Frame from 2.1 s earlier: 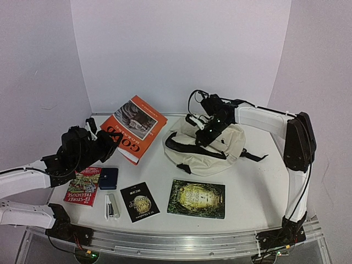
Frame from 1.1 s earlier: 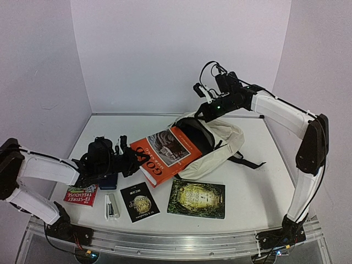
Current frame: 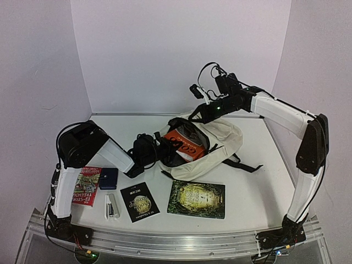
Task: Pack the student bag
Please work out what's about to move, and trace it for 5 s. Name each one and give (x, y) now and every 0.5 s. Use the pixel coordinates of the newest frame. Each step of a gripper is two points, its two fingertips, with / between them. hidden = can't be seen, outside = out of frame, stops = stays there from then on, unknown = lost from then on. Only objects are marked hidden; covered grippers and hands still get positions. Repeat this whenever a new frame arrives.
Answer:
orange Good Morning book: (190, 140) (190, 139) (191, 140) (192, 143) (193, 144) (192, 145) (190, 145) (196, 142) (198, 141) stops
robot's left gripper: (181, 144)/(182, 143) (186, 141)/(186, 140) (182, 143)/(182, 142) (182, 146)/(183, 145) (183, 146)/(183, 145) (182, 149)/(183, 147) (182, 148)/(182, 147) (188, 142)/(189, 141) (189, 144)/(190, 142) stops
robot's right gripper: (190, 119)/(190, 119) (183, 119)/(183, 119) (179, 114)/(179, 114) (193, 131)/(202, 125) (229, 131)/(236, 130) (228, 135)/(229, 135) (224, 130)/(224, 130) (218, 127)/(220, 127) (200, 116)/(211, 116) (184, 134)/(194, 131) (183, 144)/(188, 142)

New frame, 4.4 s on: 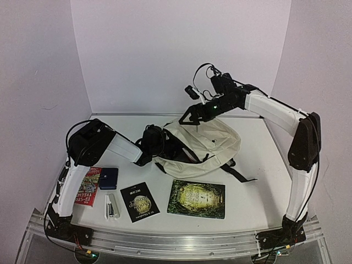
cream backpack: (197, 146) (197, 146) (197, 145) (197, 145) (197, 145) (197, 144) (196, 146) (196, 147) (196, 146) (196, 144) (199, 139)
robot's left gripper: (190, 144)/(190, 142) (190, 144)/(191, 142) (188, 148)/(192, 138) (181, 148)/(188, 132) (181, 149)/(192, 136) (179, 144)/(196, 136) (175, 146)/(192, 137) (172, 156)/(183, 138) (173, 133)/(186, 114) (160, 144)/(176, 128) (149, 139)/(170, 129)
robot's right gripper: (181, 122)/(191, 120) (183, 144)/(191, 140) (189, 139)/(189, 139) (194, 131)/(194, 131) (199, 134)/(199, 134) (199, 139)/(199, 139) (197, 140)/(197, 140) (193, 145)/(194, 145) (192, 148)/(195, 148) (193, 149)/(201, 148) (202, 144)/(209, 143)

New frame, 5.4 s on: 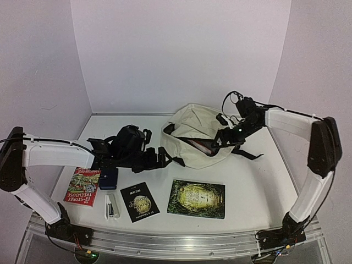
green Alice in Wonderland book: (197, 199) (197, 199) (197, 199) (196, 195) (196, 191) (196, 182) (195, 174) (197, 173) (199, 172) (197, 167) (193, 151)
robot's left gripper: (152, 164)/(171, 160) (164, 177)/(182, 174) (169, 184)/(185, 181) (172, 185)/(185, 181) (171, 185)/(185, 181) (166, 182)/(180, 177) (172, 183)/(182, 178) (174, 181)/(177, 179) (176, 175)/(176, 175) (175, 173)/(175, 173) (170, 153)/(170, 153)
robot's right gripper: (212, 147)/(223, 145) (222, 182)/(231, 183) (220, 190)/(224, 192) (221, 184)/(223, 185) (216, 177)/(216, 177) (215, 161)/(215, 162) (216, 159)/(217, 159) (217, 160)/(217, 160) (219, 156)/(221, 159) (223, 156)/(229, 163) (226, 154)/(228, 165)

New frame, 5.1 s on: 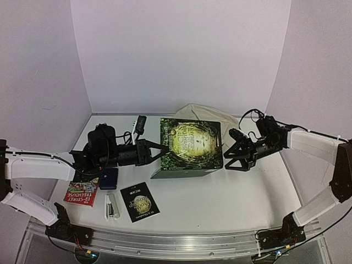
green Alice in Wonderland book: (191, 146) (191, 139) (190, 133) (190, 129) (187, 131) (184, 133) (184, 132) (181, 134) (169, 138) (147, 145) (149, 150)
robot's left gripper: (168, 149)/(168, 149) (164, 142)/(164, 142) (168, 136)/(168, 136) (168, 136)/(168, 136) (165, 142)/(166, 141) (145, 145)/(150, 134) (152, 153)/(159, 143) (162, 144)/(162, 142) (146, 148)/(146, 146) (131, 152)/(132, 150) (134, 156)/(135, 155)
robot's right gripper: (225, 156)/(226, 167) (219, 158)/(220, 170) (213, 145)/(215, 157) (211, 141)/(212, 149) (212, 140)/(212, 142) (210, 135)/(210, 137) (207, 138)/(207, 139) (206, 138)/(206, 140) (200, 122)/(207, 124) (191, 144)/(199, 134) (198, 129)/(198, 129)

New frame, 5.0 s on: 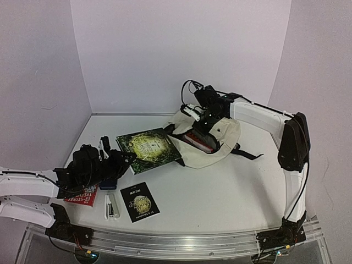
orange Good Morning book: (205, 136) (203, 134) (204, 142) (202, 145) (202, 145) (202, 143) (203, 142) (203, 142) hidden hidden hidden
cream backpack: (201, 136) (201, 136) (199, 144) (197, 145) (197, 146) (197, 142) stops
green Alice in Wonderland book: (149, 150) (165, 158) (173, 148) (187, 136) (196, 140) (197, 136) (199, 138) (199, 138) hidden hidden hidden
robot's left gripper: (134, 156)/(135, 155) (152, 161)/(153, 160) (157, 152)/(157, 151) (178, 142)/(178, 140) (181, 144)/(187, 136) (188, 140)/(189, 139) (177, 144)/(190, 135) (137, 155)/(156, 142) (88, 189)/(102, 170) (71, 196)/(85, 177) (73, 207)/(86, 189)
robot's right gripper: (198, 129)/(198, 129) (195, 123)/(195, 123) (195, 123)/(195, 123) (190, 125)/(190, 125) (188, 125)/(188, 125) (190, 122)/(190, 121) (195, 121)/(195, 121) (185, 138)/(191, 136) (176, 147)/(189, 142) stops

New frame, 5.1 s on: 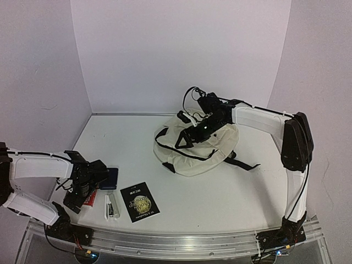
red 13-Storey Treehouse book: (83, 186) (85, 177) (96, 153) (100, 147) (102, 144) (105, 143) (118, 144) (136, 148) (144, 150) (150, 151) (150, 152)
robot's left gripper: (74, 209)/(86, 192) (81, 200)/(88, 182) (94, 171)/(104, 159) (103, 161)/(118, 149) (86, 159)/(98, 146) (89, 145)/(99, 135) (110, 139)/(116, 135) (123, 145)/(127, 141) (130, 150)/(134, 146) (139, 148)/(141, 147) (139, 148)/(140, 147)
robot's right gripper: (176, 147)/(188, 142) (176, 147)/(189, 141) (177, 147)/(189, 141) (173, 143)/(185, 138) (159, 140)/(172, 136) (156, 139)/(169, 136) (153, 143)/(164, 142) (146, 151)/(156, 153) (146, 154)/(152, 156) (146, 154)/(152, 156) (146, 155)/(155, 157)

